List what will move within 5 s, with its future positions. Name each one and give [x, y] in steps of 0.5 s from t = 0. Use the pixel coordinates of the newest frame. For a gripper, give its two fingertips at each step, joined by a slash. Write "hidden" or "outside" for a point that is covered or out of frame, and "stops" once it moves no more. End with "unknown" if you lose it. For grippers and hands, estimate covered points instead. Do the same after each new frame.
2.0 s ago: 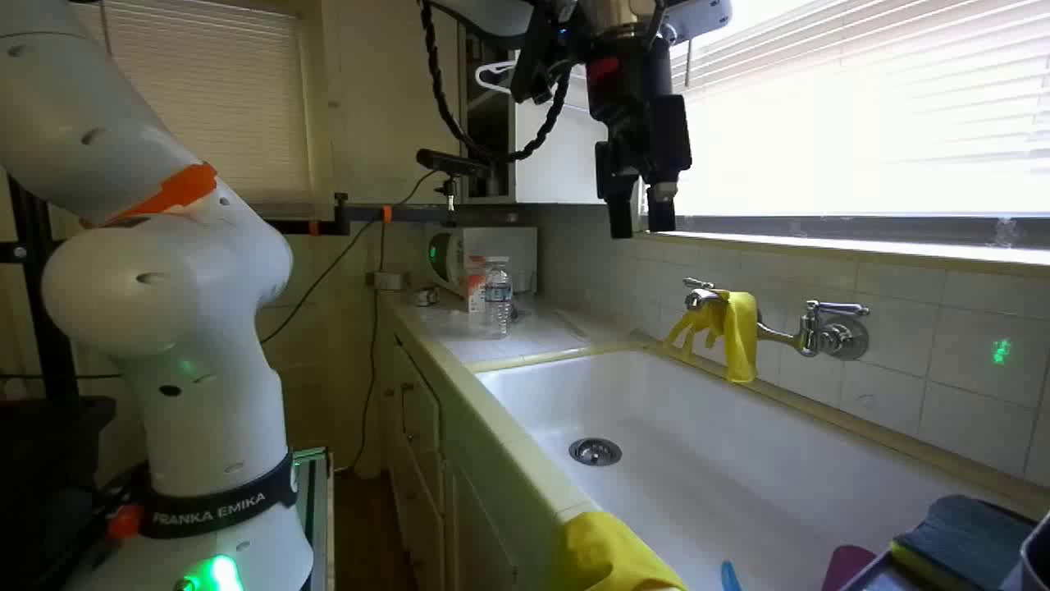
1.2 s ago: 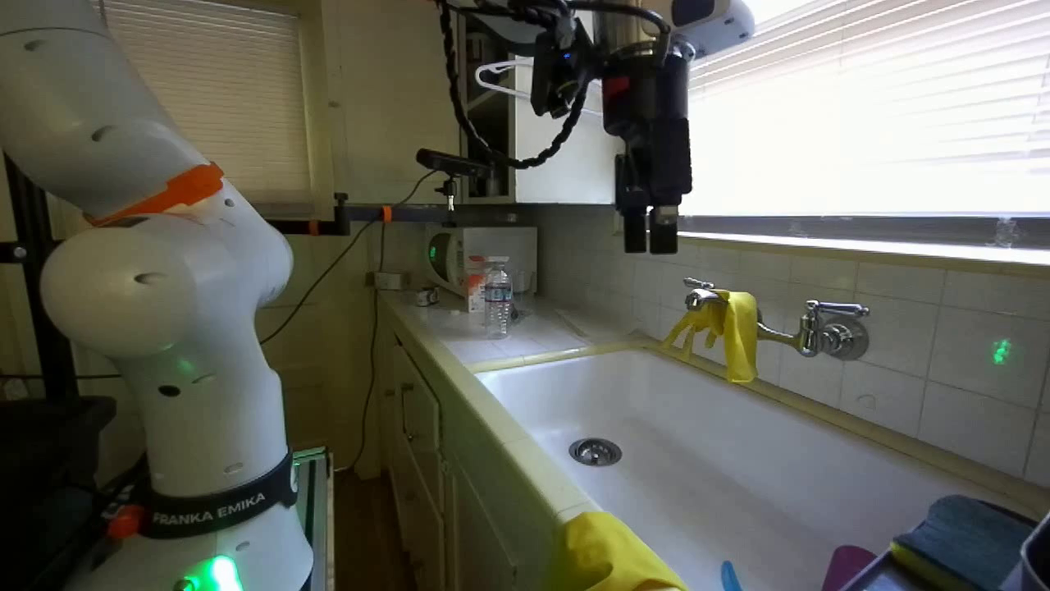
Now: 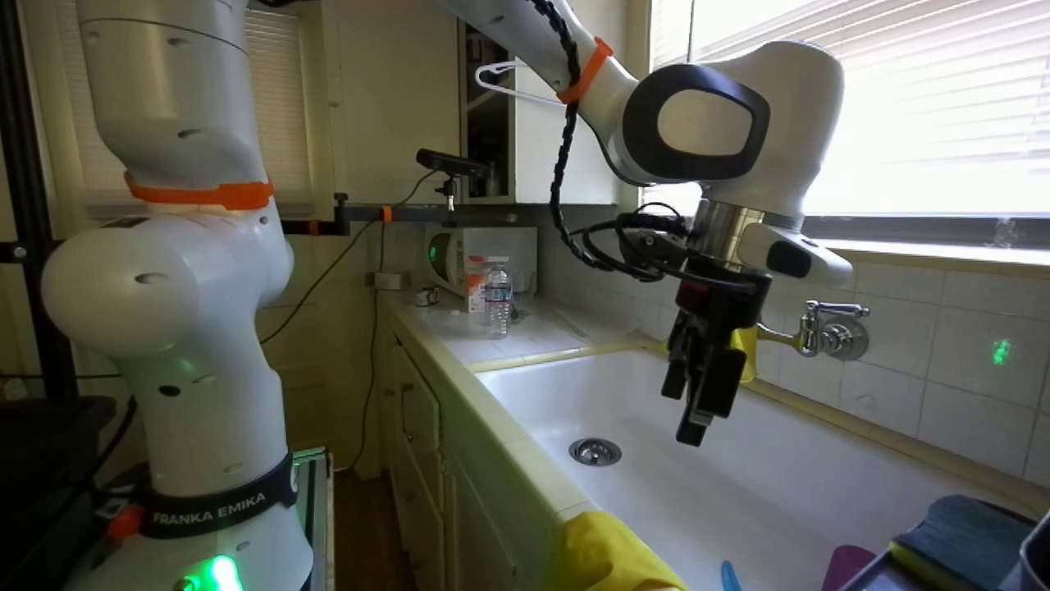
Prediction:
gripper: [687, 443]/[670, 400] [687, 448]/[670, 405] [682, 509]/[654, 455] [699, 543]/[658, 484] [712, 575]/[660, 516] outside/[646, 532] outside/[648, 554] [666, 575]/[663, 571] [669, 573]/[668, 573] [697, 555]/[696, 554] [708, 563]/[689, 533]

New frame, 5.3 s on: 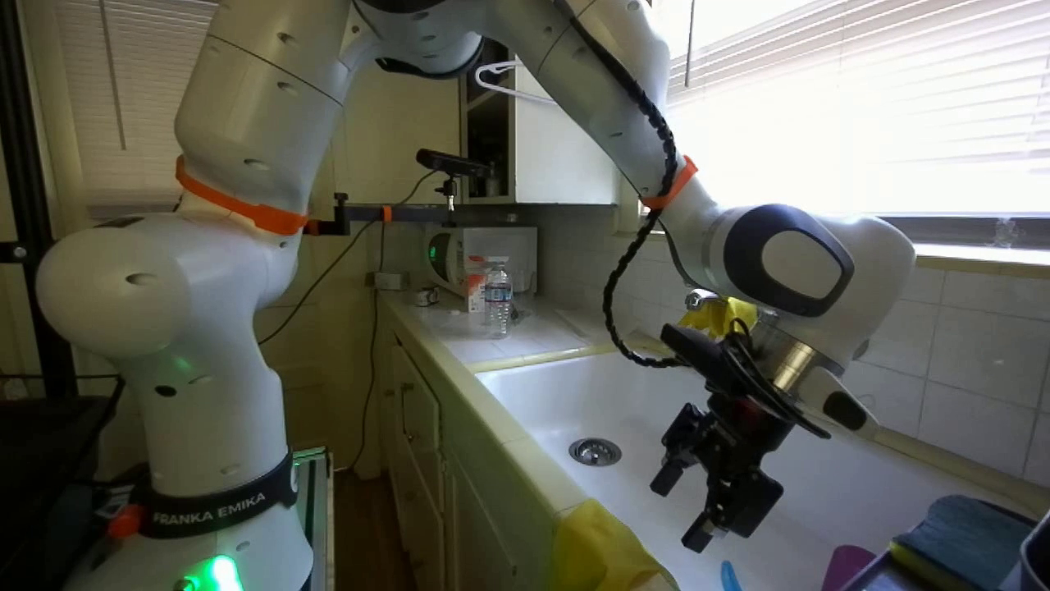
gripper: [690, 548]/[658, 498] [675, 509]/[653, 464] [632, 499]/[626, 463] [622, 526]/[626, 491] [626, 545]/[633, 508] [628, 554]/[633, 530] [635, 545]/[636, 542] [636, 544]/[636, 541] [639, 540]/[639, 537] [643, 548]/[646, 524] [663, 541]/[660, 497]

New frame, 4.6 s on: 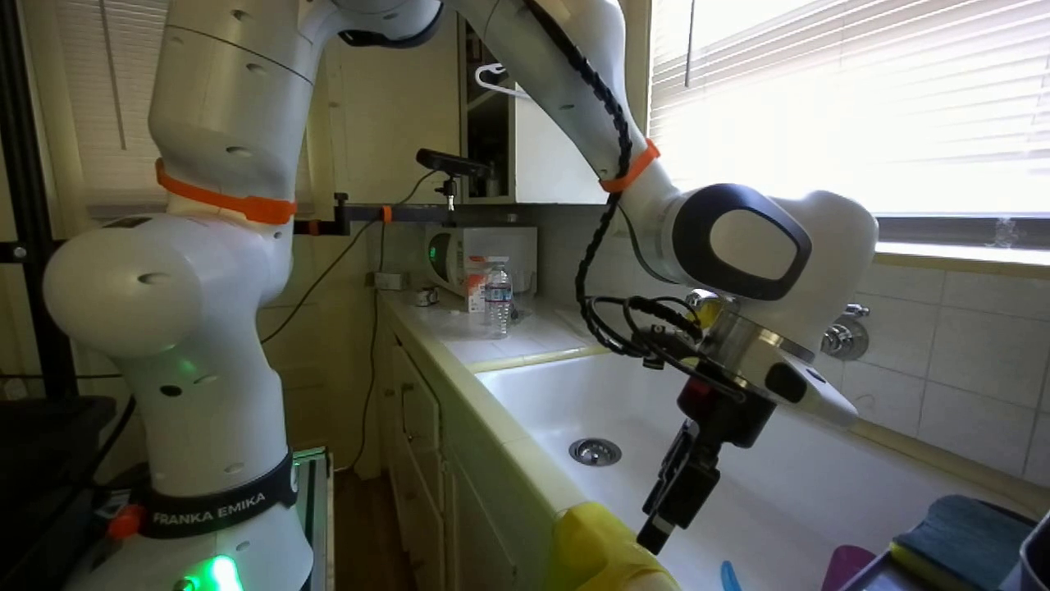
gripper: [646, 548]/[649, 519] [666, 538]/[660, 492] [639, 528]/[630, 476] [600, 539]/[597, 480] [584, 538]/[582, 479] [590, 555]/[583, 498] outside/[579, 540] outside/[580, 543] [635, 586]/[598, 520] [633, 556]/[609, 492] [623, 558]/[605, 495]

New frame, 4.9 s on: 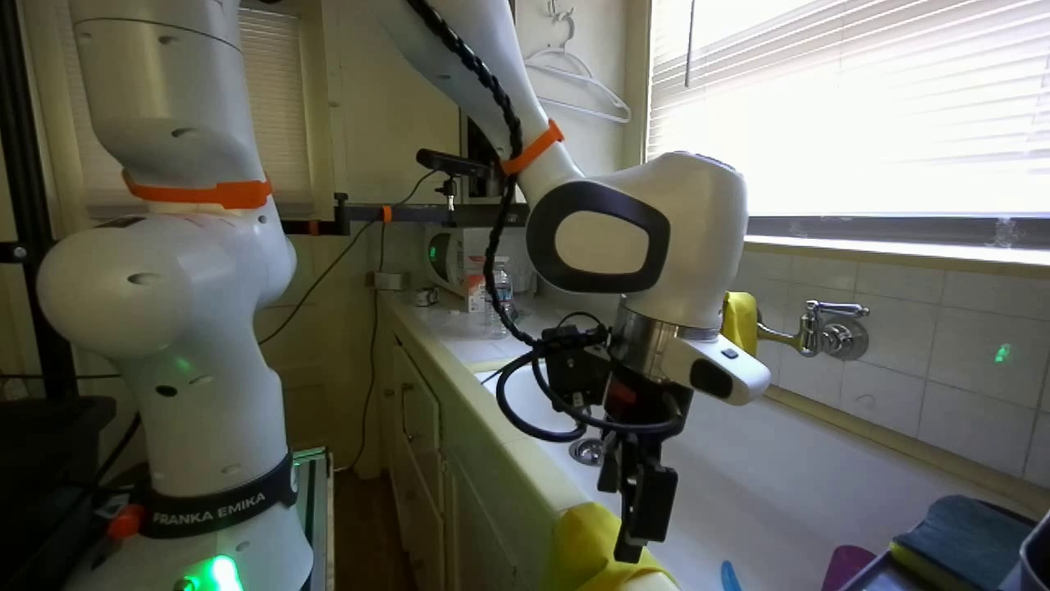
yellow rubber glove: [604, 557] [604, 557] [604, 556] [607, 553] [610, 552] [615, 540] [625, 514] [639, 483] [640, 443] [654, 386] [652, 354]
gripper: [625, 557]/[605, 493] [625, 556]/[608, 496] [624, 554]/[608, 505] [619, 540]/[613, 525] [620, 537]/[618, 534] [642, 517]/[641, 514] [662, 472]/[661, 469] [673, 428]/[671, 426] [671, 387]/[669, 386] [663, 346]/[662, 346] [655, 315]/[654, 314]

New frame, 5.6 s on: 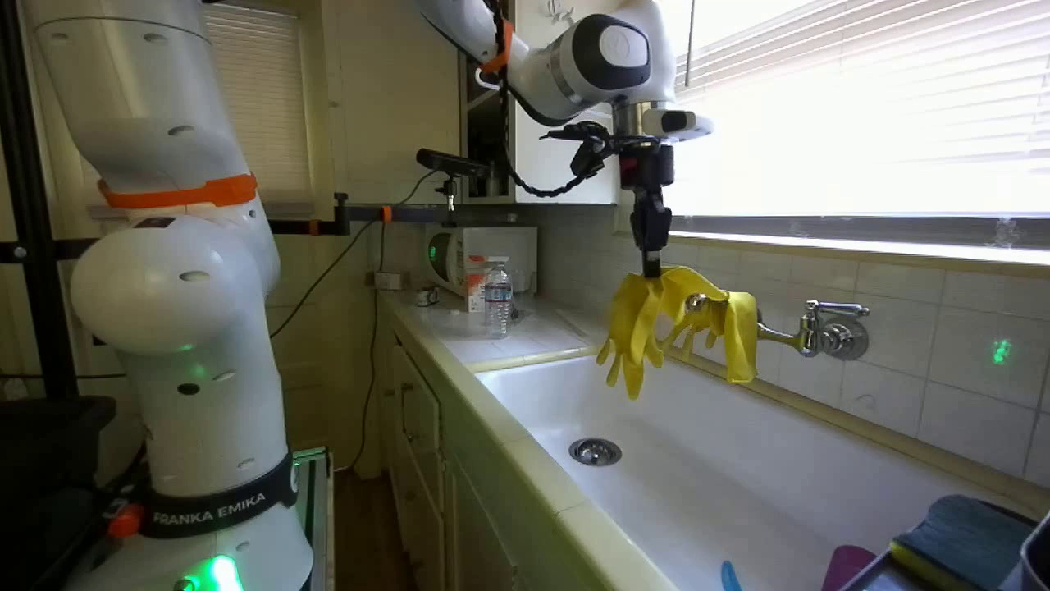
yellow rubber glove: [648, 318] [655, 297] [668, 286] [684, 279] [701, 278] [723, 288] [734, 299] [737, 302] [745, 303] [750, 305] [737, 321]
gripper: [654, 278]/[653, 278] [659, 257]/[658, 257] [671, 244]/[671, 243] [689, 236]/[689, 235] [711, 231]/[712, 230] [735, 257]/[736, 256] [742, 281]/[743, 280] [739, 284]/[740, 283] [754, 287]/[756, 286] [755, 292]/[756, 290] [746, 295]/[764, 282]

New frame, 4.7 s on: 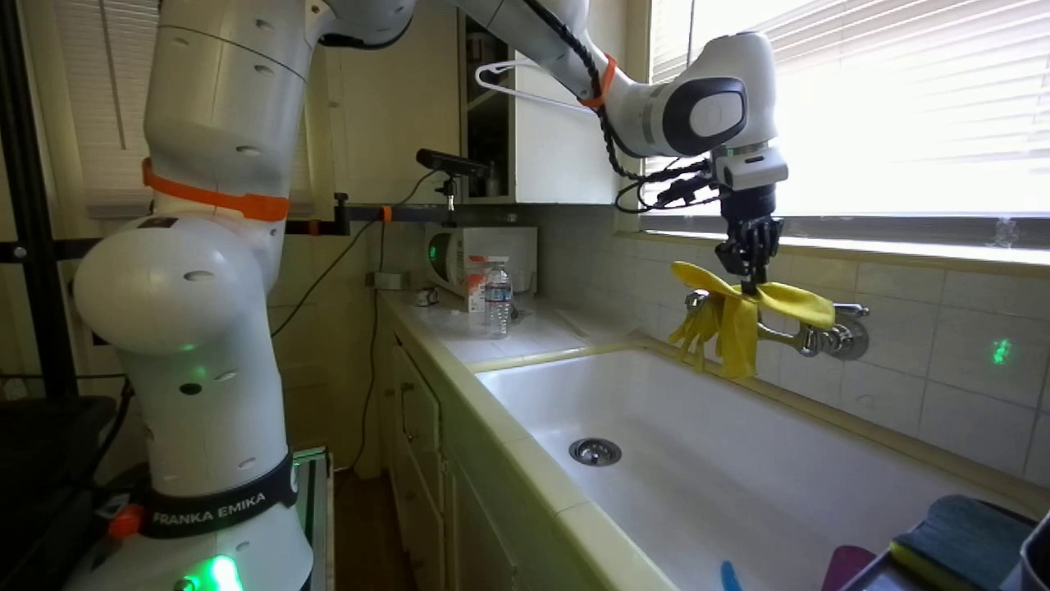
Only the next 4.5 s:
yellow rubber glove: [750, 305] [726, 334] [704, 365] [689, 408] [675, 450] [671, 461] stops
gripper: [751, 293]/[759, 288] [742, 295]/[768, 276] [737, 304]/[768, 283] [735, 302]/[765, 280] [699, 303]/[719, 283] [654, 316]/[665, 298] [632, 339]/[631, 324] [635, 348]/[631, 334] [644, 358]/[643, 341] [644, 382]/[641, 360]

